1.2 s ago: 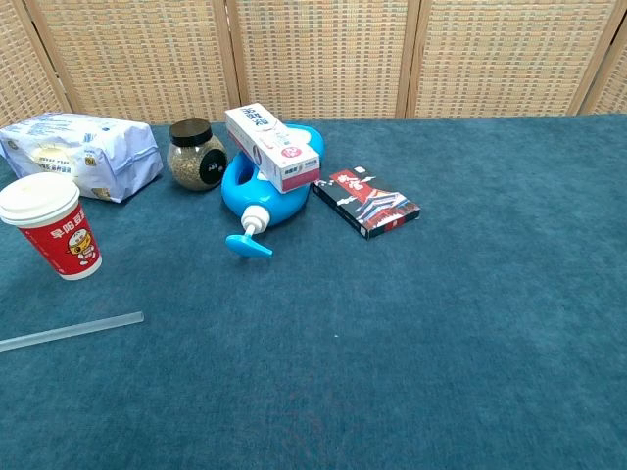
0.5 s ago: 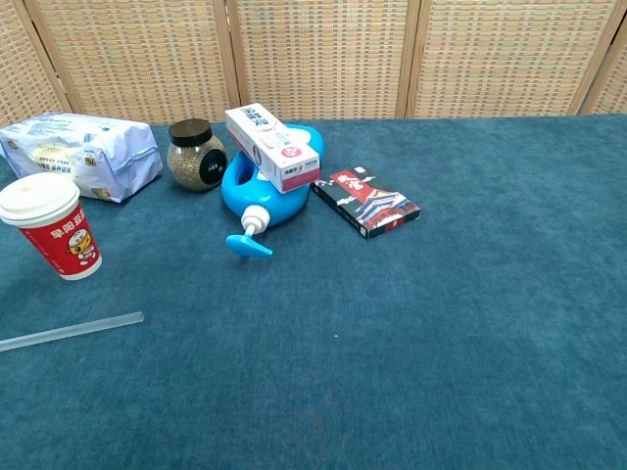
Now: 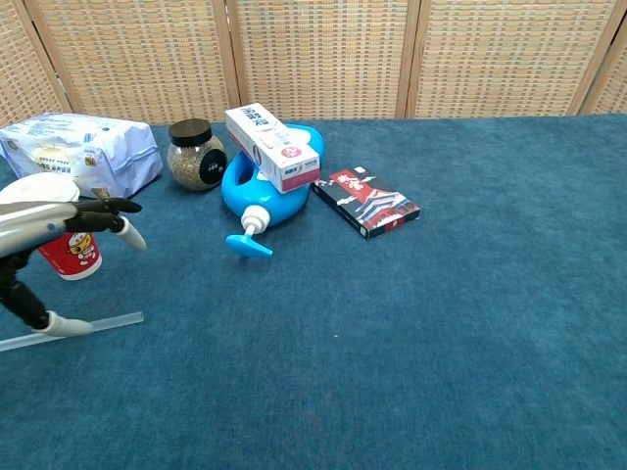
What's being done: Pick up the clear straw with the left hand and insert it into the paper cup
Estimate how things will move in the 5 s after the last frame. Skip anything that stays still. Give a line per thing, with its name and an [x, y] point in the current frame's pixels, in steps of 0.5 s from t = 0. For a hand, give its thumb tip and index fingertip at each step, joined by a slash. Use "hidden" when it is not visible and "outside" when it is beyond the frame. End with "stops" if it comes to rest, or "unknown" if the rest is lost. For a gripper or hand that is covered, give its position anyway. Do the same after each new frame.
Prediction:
clear plastic straw: [69, 332] [69, 332] [69, 332] [69, 332] [69, 332] [72, 327] [98, 297] [106, 203] [51, 104] [4, 96] hidden
left robot hand: [91, 328]/[143, 248] [122, 314]/[145, 280] [123, 323]/[139, 298] [124, 331]/[136, 310] [126, 329]/[134, 312] [132, 329]/[135, 315] [152, 300]/[155, 290] [140, 173]/[143, 163] [88, 42]/[92, 32] outside outside

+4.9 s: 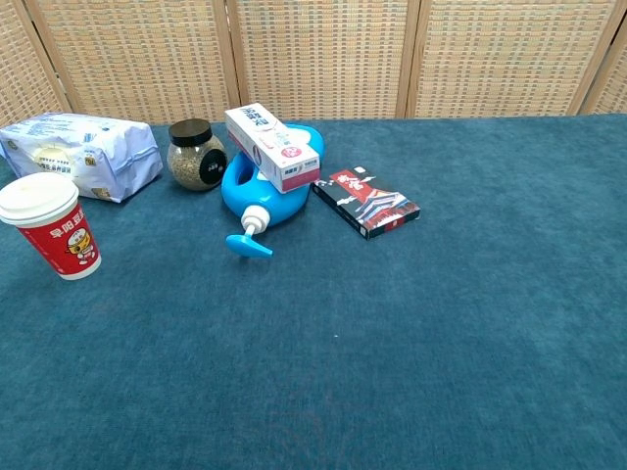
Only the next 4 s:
clear plastic straw: hidden [3, 136] [4, 137] [5, 135] [7, 134] [9, 145] [15, 159] [22, 166] [17, 170]

